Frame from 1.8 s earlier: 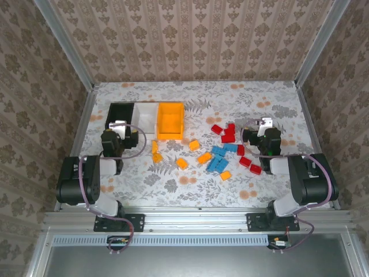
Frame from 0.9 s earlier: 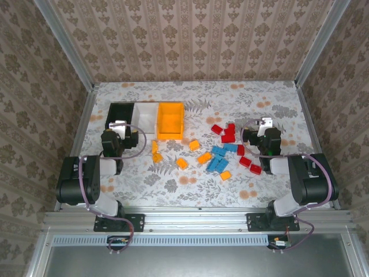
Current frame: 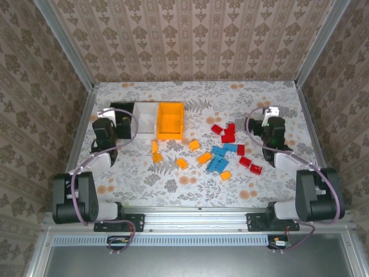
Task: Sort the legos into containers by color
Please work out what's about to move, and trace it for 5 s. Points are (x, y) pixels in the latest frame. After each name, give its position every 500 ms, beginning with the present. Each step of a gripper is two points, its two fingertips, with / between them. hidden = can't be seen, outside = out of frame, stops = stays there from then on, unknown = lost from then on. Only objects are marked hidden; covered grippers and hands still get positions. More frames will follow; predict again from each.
black bin: (119, 121) (119, 121) (119, 121) (119, 121) (119, 121) (119, 121) (119, 121) (119, 121) (119, 121) (120, 121) (128, 120)
white bin: (145, 121) (145, 121) (145, 121) (145, 121) (145, 121) (145, 121) (145, 121) (145, 121) (145, 121) (145, 121) (153, 120)
orange bin: (170, 121) (170, 121) (170, 121) (170, 121) (170, 121) (170, 121) (170, 121) (170, 121) (170, 121) (171, 121) (179, 120)
robot's left gripper: (103, 122)/(123, 119) (104, 121)/(124, 113) (134, 138)/(152, 135) (139, 148)/(157, 146) (143, 148)/(161, 147) (143, 149)/(161, 148) (142, 150)/(160, 149) (138, 148)/(156, 146) (129, 148)/(146, 143) (129, 151)/(145, 146) (129, 152)/(145, 146)
robot's right gripper: (250, 118)/(271, 119) (249, 109)/(269, 115) (234, 153)/(252, 156) (223, 162)/(239, 163) (218, 170)/(233, 168) (218, 176)/(232, 173) (222, 176)/(230, 174) (217, 161)/(225, 160) (177, 129)/(185, 129) (165, 120)/(172, 119) (176, 114)/(183, 113)

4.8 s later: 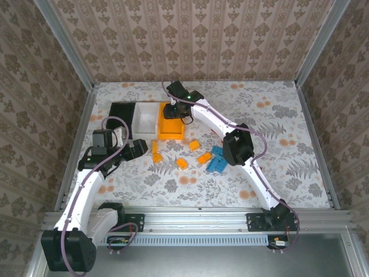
black bin: (121, 121) (138, 120) (156, 120) (153, 121) (149, 121) (147, 120) (155, 121) (159, 121) stops
white bin: (146, 121) (164, 119) (183, 118) (180, 118) (176, 119) (173, 118) (180, 117) (184, 117) stops
orange bin: (171, 121) (191, 118) (210, 116) (207, 116) (204, 115) (201, 115) (206, 114) (209, 114) stops
small orange brick: hidden hidden hidden hidden (207, 120) (201, 114) (204, 111) hidden (206, 110) stops
red brick: (217, 129) (222, 128) (227, 126) stops
robot's left gripper: (128, 152)/(145, 146) (129, 152)/(145, 146) (129, 152)/(146, 146) (130, 151)/(146, 145) (130, 153)/(146, 147) (130, 154)/(146, 147) (129, 153)/(145, 146) (137, 138)/(153, 131) (138, 136)/(154, 130) (136, 138)/(153, 132) (136, 144)/(153, 139)
robot's right gripper: (168, 115)/(175, 114) (188, 113)/(196, 112) (201, 113)/(213, 113) (204, 89)/(218, 89) (191, 111)/(208, 111) (189, 109)/(206, 109) (187, 110)/(200, 111) (193, 110)/(203, 111) (204, 94)/(216, 96) (234, 115)/(247, 119) (243, 137)/(262, 144)

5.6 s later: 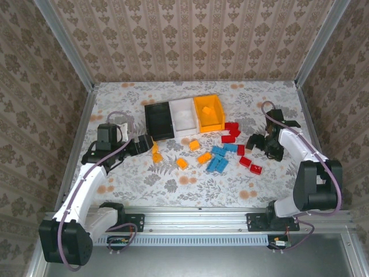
red brick: (255, 169) (255, 169) (256, 169) (253, 169) (253, 169) (250, 166) (247, 163) (244, 160) (245, 161) stops
red brick: (245, 162) (245, 162) (247, 162) (244, 162) (244, 161) (239, 159) (234, 158) (229, 156) (232, 158) (236, 160) (236, 160)
robot's right gripper: (251, 149)/(270, 157) (251, 161)/(266, 169) (251, 162)/(264, 168) (244, 161)/(261, 168) (246, 162)/(261, 168) (245, 166)/(257, 171) (246, 165)/(251, 167) (227, 141)/(233, 143) (199, 126)/(209, 129) (240, 155)/(255, 157) (244, 162)/(256, 164)

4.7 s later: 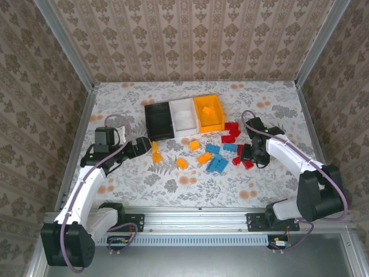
red brick: (247, 163) (248, 163) (248, 158) (224, 139) (191, 117) (180, 118) stops
red brick: (237, 160) (236, 159) (236, 158) (236, 158) (236, 158) (236, 158) (236, 158) (236, 158) (236, 160) (230, 157) (206, 140)
robot's left gripper: (134, 150)/(149, 144) (134, 150)/(149, 144) (134, 150)/(149, 144) (134, 149)/(149, 143) (134, 150)/(149, 144) (135, 152)/(151, 146) (155, 160)/(173, 159) (164, 159)/(183, 160) (161, 157)/(179, 157) (157, 157)/(175, 156) (143, 155)/(161, 151)
robot's right gripper: (245, 159)/(258, 161) (244, 163)/(256, 165) (244, 161)/(253, 163) (236, 140)/(244, 143) (185, 114)/(193, 116) (188, 116)/(202, 118) (229, 150)/(244, 152) (234, 151)/(247, 153) (231, 154)/(241, 156) (232, 160)/(237, 161) (196, 121)/(200, 121)

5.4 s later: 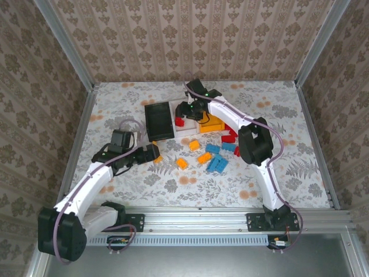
long orange brick: (155, 147) hidden hidden hidden (155, 131) hidden (211, 120) (212, 122) stops
robot's left gripper: (140, 158)/(157, 152) (146, 152)/(160, 150) (150, 150)/(157, 149) (150, 149)/(153, 149) (169, 118)/(172, 118) (202, 104)/(208, 104) (181, 117)/(191, 118) (153, 158)/(165, 160) (152, 155)/(163, 157) (154, 160)/(164, 161) (156, 160)/(165, 162)
robot's right gripper: (178, 115)/(188, 117) (191, 124)/(202, 125) (203, 140)/(214, 141) (207, 144)/(218, 145) (224, 156)/(234, 159) (226, 157)/(236, 161) (224, 158)/(234, 162) (210, 160)/(221, 162) (209, 161)/(220, 163) (206, 161)/(217, 162) (206, 160)/(217, 162)

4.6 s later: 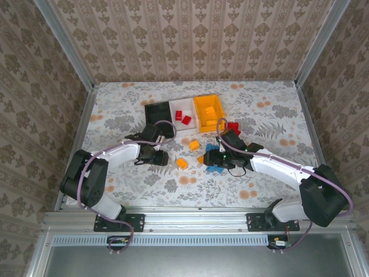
red brick: hidden hidden hidden hidden (238, 151) (238, 151) (238, 151) (238, 149) (238, 146) (194, 115) (179, 126)
robot's left gripper: (155, 160)/(164, 161) (156, 160)/(165, 162) (157, 160)/(163, 161) (162, 148)/(168, 149) (198, 109)/(203, 110) (207, 110)/(217, 112) (189, 113)/(201, 116) (154, 134)/(167, 136) (145, 137)/(158, 138) (147, 153)/(160, 152) (154, 164)/(169, 163)
robot's right gripper: (205, 161)/(217, 162) (206, 160)/(217, 162) (206, 160)/(217, 162) (220, 151)/(232, 154) (231, 157)/(243, 161) (236, 157)/(250, 161) (232, 146)/(246, 150) (234, 151)/(242, 153) (237, 145)/(243, 147) (193, 113)/(200, 114) (179, 107)/(189, 110)

